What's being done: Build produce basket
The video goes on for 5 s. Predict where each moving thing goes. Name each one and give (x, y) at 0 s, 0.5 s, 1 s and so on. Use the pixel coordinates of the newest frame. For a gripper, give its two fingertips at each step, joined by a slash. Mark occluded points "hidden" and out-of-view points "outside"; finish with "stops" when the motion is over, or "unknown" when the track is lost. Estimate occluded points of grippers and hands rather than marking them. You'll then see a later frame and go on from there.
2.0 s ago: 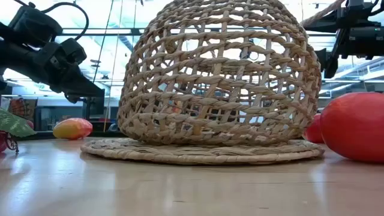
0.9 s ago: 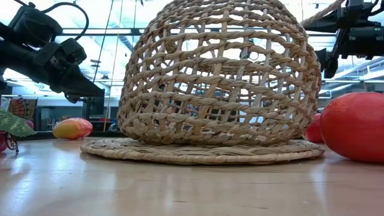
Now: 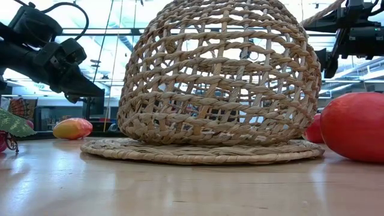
robot's left gripper: (102, 96)/(102, 95) (104, 93)/(104, 93) (116, 55)/(116, 54) (110, 46)/(110, 45) (122, 49)/(122, 48) (107, 68)/(118, 61) (100, 83)/(119, 74) (77, 86)/(97, 81) (72, 86)/(92, 83) (68, 86)/(88, 83) (66, 86)/(86, 83)

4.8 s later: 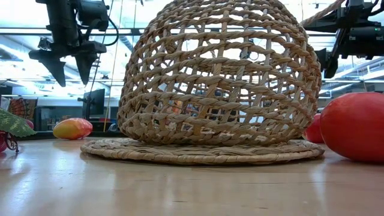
yellow-red mango: (73, 129) (73, 129) (73, 129) (73, 129) (72, 129) (72, 129) (77, 128) (95, 112) (126, 67) (156, 22) hidden
robot's left gripper: (65, 86)/(86, 84) (65, 86)/(85, 84) (69, 101)/(90, 100) (71, 115)/(90, 116) (64, 122)/(84, 123) (66, 129)/(86, 129) (67, 129)/(85, 129) (97, 115)/(113, 107) (146, 78)/(154, 61) (163, 30)/(162, 9) outside

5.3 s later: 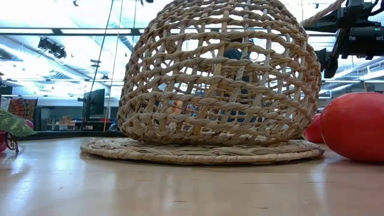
yellow-red mango: hidden hidden hidden hidden hidden hidden hidden (232, 30) (264, 42) (232, 52) (224, 62)
robot's left gripper: outside outside outside outside outside outside (221, 18)/outside (219, 21)/(221, 9) outside/(236, 6) (230, 49)/(218, 61) (225, 63)/(210, 70)

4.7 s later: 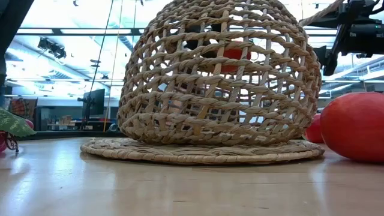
yellow-red mango: (228, 59) (222, 64) (177, 98) (160, 114) stops
robot's left gripper: (228, 54)/(215, 64) (223, 68)/(210, 73) (221, 59)/(213, 60) (213, 5)/outside (193, 2)/outside (175, 0)/outside (145, 19)/(147, 11) (122, 34)/(123, 28) (111, 45)/(111, 41) (111, 41)/(111, 39) (111, 38)/(111, 36)
robot's right gripper: (297, 25)/(293, 50) (297, 25)/(293, 50) (297, 25)/(293, 50) (297, 25)/(293, 50) (297, 25)/(293, 50) (302, 12)/(294, 42) outside/(301, 27) outside/(304, 21) outside outside outside/(268, 6)

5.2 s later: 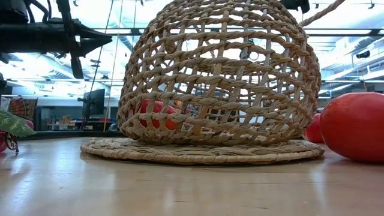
red apple: (316, 128) (316, 128) (316, 128) (316, 128) (316, 128) (316, 128) (315, 128) (313, 128) (311, 128) (308, 128) (302, 125)
robot's left gripper: (111, 40)/(111, 38) (109, 83)/(109, 82) stops
robot's right gripper: outside/(267, 10) (262, 32)/(275, 41) (273, 67)/(286, 72) (290, 87)/(307, 89) (295, 94)/(316, 94) (303, 108)/(325, 105) (300, 119)/(326, 116) (299, 121)/(326, 118) (296, 129)/(325, 129) (292, 134)/(319, 137) (282, 128)/(308, 135)

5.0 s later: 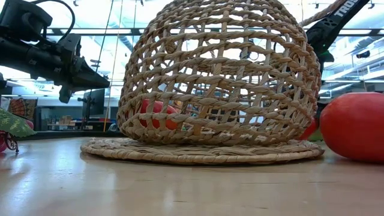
red apple: (302, 125) (279, 94) hidden hidden hidden hidden hidden hidden hidden (202, 51) (196, 80)
robot's right gripper: (282, 128)/(308, 135) (261, 88)/(280, 104) (246, 50)/(256, 72) outside/(247, 16) outside outside outside outside (211, 14)/(201, 15) (200, 60)/(194, 67) (199, 78)/(197, 94)

